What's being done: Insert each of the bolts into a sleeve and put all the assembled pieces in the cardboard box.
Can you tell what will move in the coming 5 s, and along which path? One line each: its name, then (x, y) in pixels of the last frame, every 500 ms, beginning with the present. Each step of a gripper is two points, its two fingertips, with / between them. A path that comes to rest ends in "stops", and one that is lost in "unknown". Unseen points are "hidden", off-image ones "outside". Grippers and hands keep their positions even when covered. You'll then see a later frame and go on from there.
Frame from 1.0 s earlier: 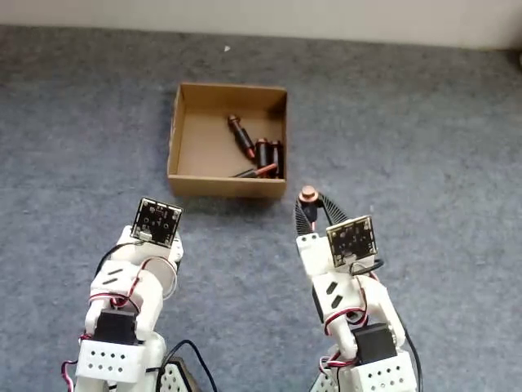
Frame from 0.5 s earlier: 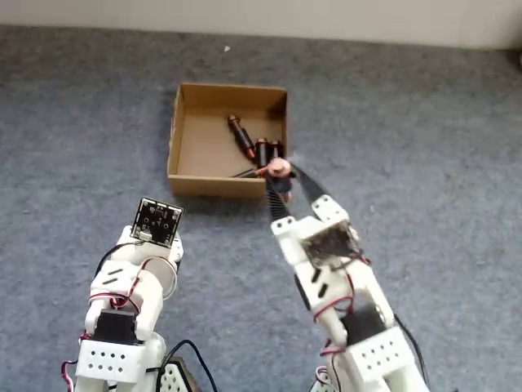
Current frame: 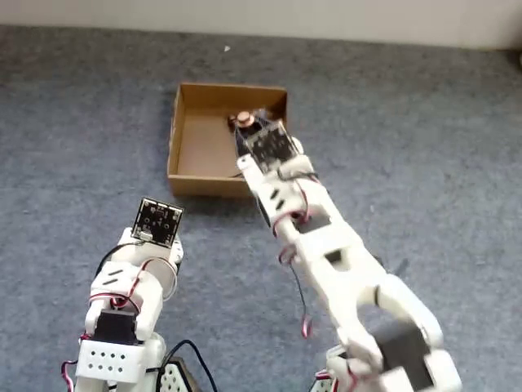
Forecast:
copper bolt in black sleeve: (250, 133) (262, 124) (268, 132) (228, 160) (216, 170) stops
left gripper: (157, 237)/(163, 238) (157, 237)/(163, 238) (157, 237)/(163, 238) (157, 237)/(163, 238) (157, 237)/(163, 238) (157, 237)/(163, 238) (157, 237)/(163, 238) (157, 237)/(163, 238) (157, 237)/(163, 238) (155, 250)/(162, 252) (154, 266)/(160, 268)
right gripper: (237, 129)/(256, 118) (249, 124)/(269, 114) (255, 129)/(275, 118) (250, 139)/(282, 119) (261, 167)/(280, 151) (290, 187)/(299, 182) (312, 215)/(319, 213) (330, 245)/(337, 244) (349, 276)/(355, 276) (352, 282)/(359, 282) (352, 282)/(359, 282)

